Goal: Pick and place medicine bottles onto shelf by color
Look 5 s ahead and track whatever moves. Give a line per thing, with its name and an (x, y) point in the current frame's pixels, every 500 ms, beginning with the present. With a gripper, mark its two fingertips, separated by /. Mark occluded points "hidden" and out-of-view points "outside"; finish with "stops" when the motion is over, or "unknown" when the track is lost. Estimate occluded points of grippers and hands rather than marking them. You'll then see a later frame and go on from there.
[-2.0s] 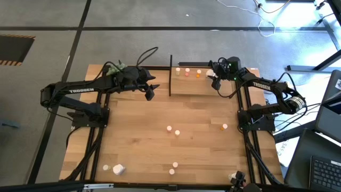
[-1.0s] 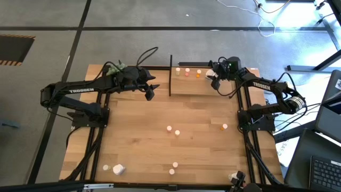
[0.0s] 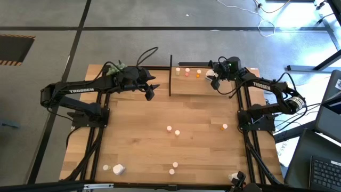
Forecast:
robot's right gripper: (208, 76)/(211, 71) (208, 76)/(211, 71) (208, 76)/(211, 71) (208, 76)/(211, 71) (207, 77)/(212, 70) (208, 74)/(213, 66) (209, 70)/(213, 62) (211, 84)/(214, 77) (207, 86)/(210, 79) stops

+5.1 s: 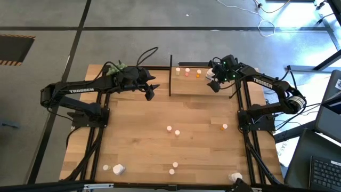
robot's left gripper: (156, 78)/(160, 85) (156, 78)/(160, 85) (156, 78)/(160, 85) (156, 78)/(160, 85) (156, 78)/(160, 84) (154, 83)/(156, 91) (133, 100)/(133, 107) (111, 127)/(108, 134) (105, 145)/(103, 152) (104, 166)/(101, 173) (109, 162)/(108, 170)
robot's right gripper: (207, 84)/(212, 78) (208, 83)/(213, 76) (210, 83)/(215, 75) (212, 102)/(210, 91) (206, 108)/(205, 96) (200, 106)/(200, 94) (192, 103)/(191, 91) (189, 98)/(189, 86) (190, 98)/(189, 86) (190, 98)/(189, 86) (190, 101)/(188, 89)

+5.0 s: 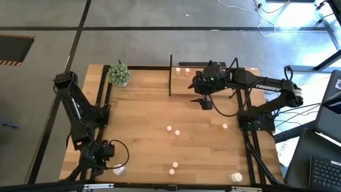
small white-capped bottle: (107, 167) (107, 167) (107, 167) (107, 167) (107, 167) (107, 167) (107, 167) (107, 167) hidden hidden (123, 130)
robot's left gripper: (109, 162)/(108, 170) (109, 161)/(107, 169) (106, 163)/(104, 171) (108, 164)/(106, 172) (108, 165)/(107, 173) (108, 165)/(107, 173) (107, 166)/(106, 172) (107, 167)/(106, 171) (106, 167)/(107, 171) (105, 159)/(106, 163) (113, 136)/(116, 139)

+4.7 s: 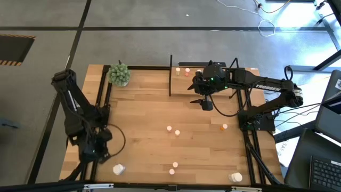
small white-capped bottle: hidden (123, 130) (143, 112) (162, 95) (182, 78) (181, 81) (181, 83) (181, 86) (180, 86) (180, 87) (175, 87)
robot's left gripper: (105, 150)/(107, 154) (121, 127)/(123, 131) (142, 104)/(143, 108) (166, 81)/(167, 85) (180, 75)/(181, 79) (180, 80)/(181, 84) (180, 79)/(180, 82) (180, 83)/(181, 86) (179, 83)/(180, 86) (179, 85)/(180, 88) (175, 86)/(175, 89)
robot's right gripper: (190, 102)/(188, 90) (190, 102)/(188, 90) (188, 97)/(187, 85) (198, 84)/(204, 73) (201, 85)/(206, 74) (200, 91)/(203, 79) (200, 91)/(203, 79) (199, 90)/(203, 79) (198, 91)/(200, 80) (190, 97)/(190, 85) (187, 99)/(186, 88)

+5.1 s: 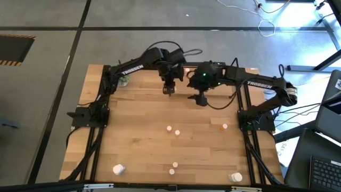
robot's right gripper: (188, 99)/(187, 87) (189, 94)/(188, 82) (185, 93)/(185, 81) (180, 91)/(181, 80) (180, 91)/(181, 80) (178, 92)/(179, 81) (177, 92)/(178, 81) (177, 90)/(178, 83) stops

